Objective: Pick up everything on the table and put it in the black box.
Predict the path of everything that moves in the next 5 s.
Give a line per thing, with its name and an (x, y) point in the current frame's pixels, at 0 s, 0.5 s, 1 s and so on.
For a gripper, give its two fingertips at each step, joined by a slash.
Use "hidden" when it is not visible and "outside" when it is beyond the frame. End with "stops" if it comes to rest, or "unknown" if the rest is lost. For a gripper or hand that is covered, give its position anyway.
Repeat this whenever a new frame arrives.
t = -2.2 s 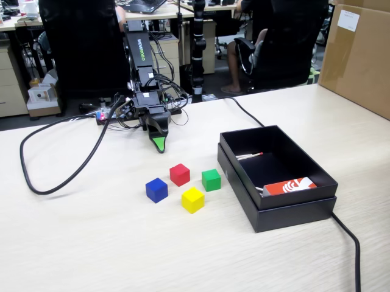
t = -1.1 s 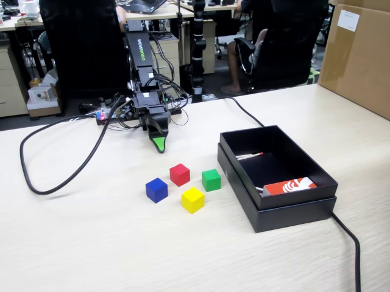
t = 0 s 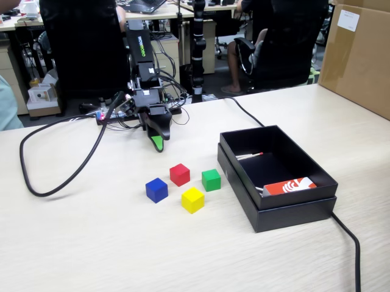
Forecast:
red cube: (180, 175) (180, 175) (178, 173) (206, 148) (238, 146) (246, 160) (246, 164) stops
blue cube: (157, 190) (157, 190) (157, 190) (157, 190) (157, 190) (157, 190) (157, 190) (157, 190) (161, 183) (183, 156) (215, 158)
black robot gripper: (160, 151)/(167, 139) (163, 149)/(171, 149) (172, 167)/(181, 172) (203, 149)/(213, 153) (235, 147)/(247, 150) (240, 148)/(257, 149) (198, 151)/(215, 156) (158, 169)/(168, 179) (159, 182)/(167, 191) (179, 156)/(189, 161) (207, 156)/(223, 160)

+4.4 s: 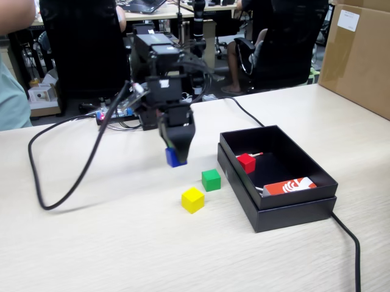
blue cube: (176, 156) (208, 158) (241, 159) (260, 160) stops
green cube: (211, 180) (211, 180) (211, 180) (211, 180) (211, 180) (211, 179) (220, 168) (261, 141) (261, 148) stops
black robot gripper: (174, 156)/(182, 162) (202, 156)/(216, 160) (230, 156)/(250, 158) (230, 153)/(251, 155) (198, 152)/(214, 156) (200, 170)/(214, 183) (215, 171)/(224, 178) (257, 144)/(269, 147) (252, 148)/(273, 150) (232, 164)/(249, 168) (207, 182)/(219, 189)

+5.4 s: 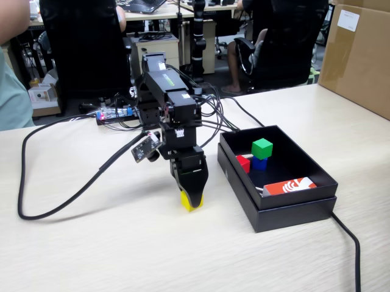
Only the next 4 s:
yellow cube: (192, 199) (206, 150) (249, 125) (246, 143) (246, 146) (246, 150) stops
black robot gripper: (187, 197)/(195, 207) (199, 150)/(210, 156) (242, 127)/(256, 130) (241, 144)/(253, 149) (209, 139)/(217, 140) (176, 135)/(181, 131) (164, 137)/(168, 129) (166, 143)/(170, 131) (167, 149)/(172, 133)

